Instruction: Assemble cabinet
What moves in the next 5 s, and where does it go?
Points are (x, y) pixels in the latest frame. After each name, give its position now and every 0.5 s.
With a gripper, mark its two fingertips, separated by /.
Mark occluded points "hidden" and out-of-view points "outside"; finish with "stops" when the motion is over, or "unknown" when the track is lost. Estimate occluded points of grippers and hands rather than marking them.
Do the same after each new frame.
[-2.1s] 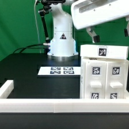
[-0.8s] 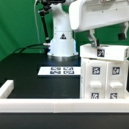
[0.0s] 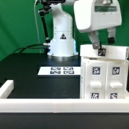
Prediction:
white cabinet top block: (104, 52) (104, 52) (105, 52) (105, 52) (103, 52) (101, 52) (102, 52) stops
gripper: (98, 48)/(110, 44) (99, 49)/(109, 46) (96, 49)/(109, 46) (92, 49)/(111, 46) (92, 49)/(112, 46) (91, 49)/(112, 45) (95, 50)/(112, 46) (92, 50)/(117, 45) (96, 43)/(124, 37) (94, 42)/(125, 37) (97, 41)/(123, 38)

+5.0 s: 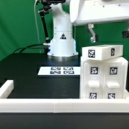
gripper: (97, 41)/(123, 38) (100, 40)/(116, 39) (110, 41)/(107, 42) (115, 42)/(100, 44) (118, 45)/(93, 45) (114, 50)/(89, 48) (109, 50)/(92, 49) (105, 50)/(93, 49) (100, 49)/(96, 49) (96, 49)/(100, 49) (93, 49)/(104, 49)

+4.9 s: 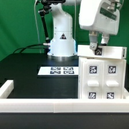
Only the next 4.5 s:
white cabinet top block: (102, 52) (106, 53) (107, 53) (105, 53) (103, 53) (104, 52) (105, 52) (104, 52) (102, 52) (100, 53)
white cabinet body with doors: (102, 81) (103, 81) (104, 81) (105, 81) (105, 81) (105, 80) (104, 79) (102, 79) (100, 79) (99, 79)
gripper: (94, 49)/(103, 49) (93, 49)/(109, 49) (94, 49)/(114, 50) (95, 50)/(115, 50) (96, 50)/(115, 50) (99, 50)/(114, 50) (104, 49)/(113, 50) (107, 49)/(107, 51) (110, 48)/(108, 51) (112, 39)/(113, 40)

